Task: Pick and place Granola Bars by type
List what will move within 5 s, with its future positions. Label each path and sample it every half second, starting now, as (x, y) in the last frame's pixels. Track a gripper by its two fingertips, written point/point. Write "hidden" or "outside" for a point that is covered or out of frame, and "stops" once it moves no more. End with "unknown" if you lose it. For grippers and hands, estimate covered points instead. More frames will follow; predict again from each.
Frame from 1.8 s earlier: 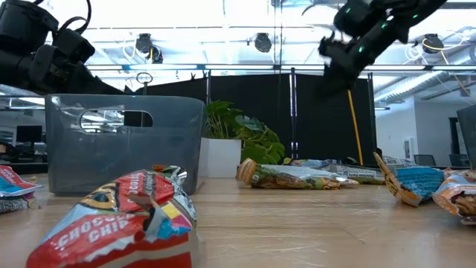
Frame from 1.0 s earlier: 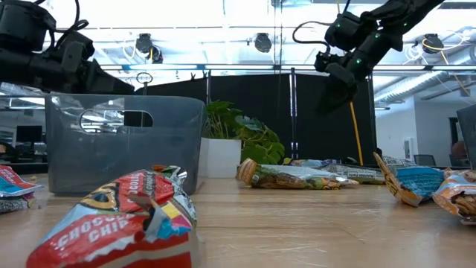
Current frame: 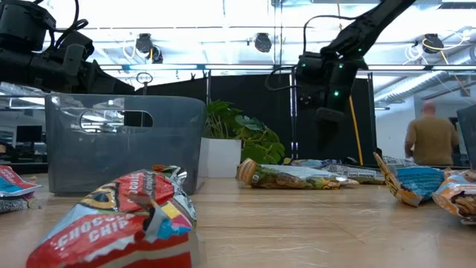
blue wrapped granola bar: (314, 165) (314, 165) (314, 164) (314, 163) (314, 151) (309, 106) (324, 69) (390, 43) hidden hidden hidden
robot's right gripper: (320, 145)/(321, 144) (324, 159)/(325, 157) (325, 161)/(326, 159) (327, 160)/(327, 160) (325, 151)/(325, 151) (321, 107)/(321, 107) (338, 75)/(338, 75) (413, 50)/(413, 50) outside outside outside

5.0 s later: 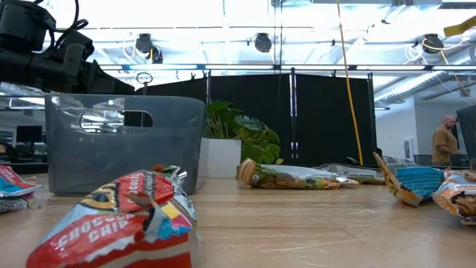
green and white granola bar: (358, 174) (358, 174) (358, 174) (358, 174) (358, 174) (357, 173) (356, 172) (334, 152) (289, 78) (285, 42) (289, 34)
robot's left gripper: (134, 93)/(134, 90) (134, 93)/(134, 90) (134, 93)/(134, 90) (134, 93)/(134, 90) (134, 93)/(134, 90) (134, 93)/(134, 90) (134, 93)/(134, 90) (134, 93)/(134, 90) (135, 81)/(135, 77) (135, 72)/(136, 66) (142, 51)/(140, 43)
robot's right gripper: outside outside outside (442, 28)/(436, 45) (390, 121)/(386, 127) (385, 163)/(381, 165) (393, 179)/(389, 180) (363, 157)/(363, 157) (297, 81)/(297, 81) (296, 58)/(296, 58) (298, 56)/(298, 56)

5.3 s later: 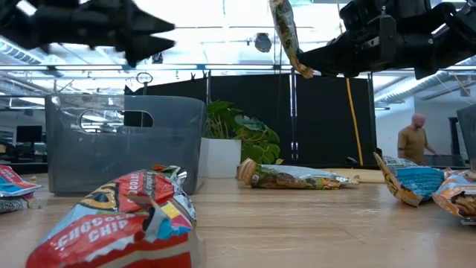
green and white granola bar: (288, 36) (291, 34) (294, 31) (297, 30) (297, 29) (297, 29) (296, 30) (294, 31) (284, 31) (235, 38) (177, 68)
robot's left gripper: (176, 42)/(176, 27) (238, 5)/outside (281, 3)/outside (286, 8)/outside (287, 5)/outside (287, 1)/outside outside outside outside (228, 12)/(228, 12) (171, 41)/(171, 41)
robot's right gripper: (298, 56)/(298, 56) (305, 48)/(305, 48) (305, 48)/(305, 48) (305, 49)/(305, 49) (305, 48)/(305, 48) (304, 48)/(304, 48) (304, 48)/(304, 48) (305, 48)/(303, 49) (301, 68)/(294, 75) (302, 83)/(297, 89) (311, 77)/(311, 81)

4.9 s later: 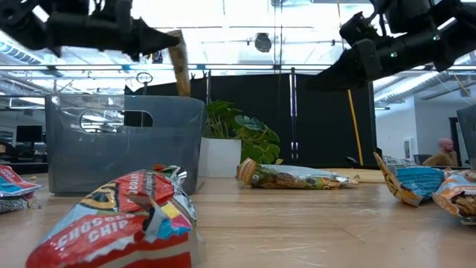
green and white granola bar: (179, 65) (168, 80) (157, 95) (138, 130) (132, 140) (133, 141) (133, 141) hidden hidden hidden hidden
robot's left gripper: (178, 40)/(178, 40) (165, 42)/(165, 41) (158, 73)/(158, 73) (141, 107)/(141, 107) (135, 118)/(137, 117) (135, 118)/(137, 117) (132, 118)/(143, 113) (148, 98)/(158, 89) (158, 92)/(161, 81) (165, 71)/(163, 60) (165, 71)/(163, 59)
robot's right gripper: (307, 80)/(307, 84) (335, 80)/(335, 85) (342, 85)/(342, 90) (343, 91)/(343, 96) (343, 91)/(343, 96) (343, 91)/(343, 96) (343, 91)/(343, 97) (343, 92)/(343, 97) (347, 89)/(342, 96) (334, 87)/(326, 91) (314, 143)/(303, 137)

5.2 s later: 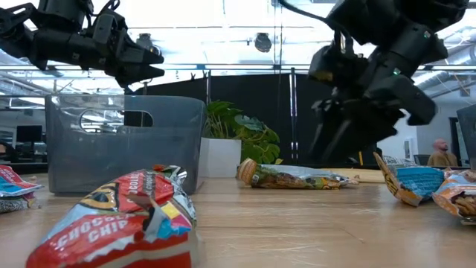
multicoloured foil granola bar: (295, 176) (295, 176) (284, 176) (278, 176) (275, 173) (274, 149) (263, 75) (257, 68) (250, 61) (243, 60) (248, 59)
robot's left gripper: (164, 71)/(163, 60) (164, 72)/(163, 61) (164, 72)/(163, 61) (164, 72)/(163, 61) (164, 72)/(162, 62) (164, 72)/(162, 62) (164, 73)/(163, 61) (165, 77)/(166, 65) (187, 54)/(181, 33) (224, 40)/(215, 14) (241, 40)/(231, 13)
robot's right gripper: (324, 156)/(311, 153) (346, 173)/(332, 170) (337, 169)/(326, 167) (333, 174)/(322, 172) (324, 179)/(319, 177) (313, 161)/(313, 161) (285, 85)/(285, 85) (268, 62)/(268, 62) (252, 36)/(252, 36) (243, 43)/(243, 43) (242, 39)/(242, 39)

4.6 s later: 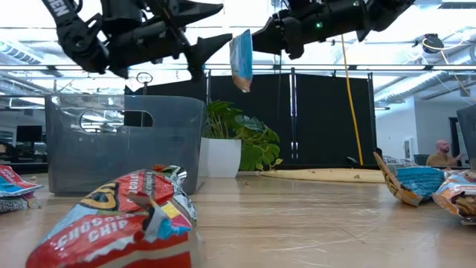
multicoloured foil granola bar: (242, 60) (250, 58) (253, 45) (255, 32) (253, 39) (251, 39) (248, 45) (248, 45) (246, 38) (215, 45) (175, 53)
robot's left gripper: (231, 35)/(221, 9) (239, 34)/(229, 8) (239, 52)/(231, 27) (242, 51)/(237, 27) (248, 31)/(242, 5) (248, 31)/(242, 5) (246, 25)/(245, 24) (244, 24)/(244, 24) (243, 18)/(243, 18) (214, 29)/(214, 29) (177, 39)/(177, 39)
robot's right gripper: (242, 42)/(242, 42) (242, 38)/(242, 38) (247, 25)/(247, 25) (247, 22)/(247, 22) (247, 23)/(247, 23) (247, 23)/(247, 23) (247, 23)/(247, 23) (248, 25)/(248, 25) (259, 61)/(263, 56) (276, 81)/(280, 75) (313, 68)/(315, 70)

